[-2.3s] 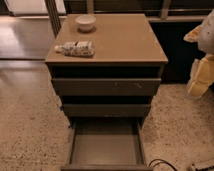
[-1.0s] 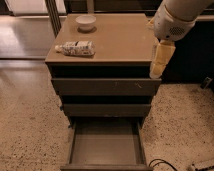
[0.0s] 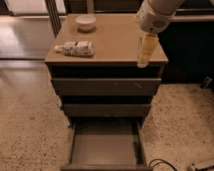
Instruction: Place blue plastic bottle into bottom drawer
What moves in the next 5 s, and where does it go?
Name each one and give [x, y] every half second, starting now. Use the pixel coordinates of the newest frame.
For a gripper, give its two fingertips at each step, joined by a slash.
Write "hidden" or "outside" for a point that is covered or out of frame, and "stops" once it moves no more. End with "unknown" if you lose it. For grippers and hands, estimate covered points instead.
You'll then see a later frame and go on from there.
robot gripper with yellow fingers: [141, 66]/[134, 19] [131, 61]/[122, 18] [119, 58]/[108, 19] [114, 59]/[102, 20] [107, 58]/[95, 21] [100, 58]/[87, 23] [95, 59]/[81, 26] [90, 61]/[76, 30] [87, 61]/[75, 35] [83, 58]/[76, 40] [82, 55]/[76, 41]

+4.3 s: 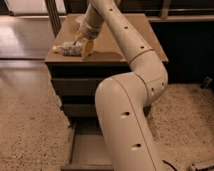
clear plastic bottle with blue and white label: [74, 48] [73, 49] [72, 50] [71, 49] [69, 44] [64, 34] [60, 23] [66, 37] [75, 57] [82, 69] [87, 77]
robot gripper with yellow fingers: [83, 59]/[76, 40] [82, 56]/[76, 41] [81, 55]/[75, 41] [80, 54]/[74, 40] [78, 49]/[71, 33] [74, 41]/[67, 23] [71, 32]/[63, 11] [77, 48]/[70, 23] [85, 66]/[79, 44] [91, 78]/[86, 57] [96, 87]/[91, 66]

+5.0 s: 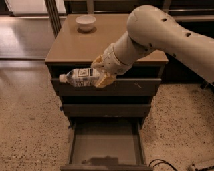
clear plastic bottle with blue and white label: [87, 77] [95, 88] [104, 99] [107, 104] [111, 111] [118, 122] [120, 126] [120, 130] [120, 139] [119, 147] [116, 149]
robot gripper with yellow fingers: [96, 87]/[91, 66] [104, 97]/[100, 78] [113, 108]/[109, 89] [115, 113]/[112, 95] [119, 119]/[116, 102] [126, 130]/[123, 113] [127, 134]/[124, 118] [128, 138]/[125, 122] [128, 148]/[125, 132] [127, 156]/[124, 140] [123, 158]/[120, 142]

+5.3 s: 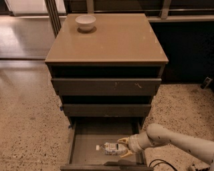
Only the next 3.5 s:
clear plastic bottle with blue and white label: [113, 149] [107, 146] [107, 146] [107, 147] [105, 150] [105, 151] [105, 151] [105, 153]
robot gripper with yellow fingers: [120, 157]/[117, 141] [114, 154]/[111, 139] [113, 153]/[110, 139] [112, 153]/[110, 140] [111, 156]/[109, 143] [111, 157]/[109, 144] stops

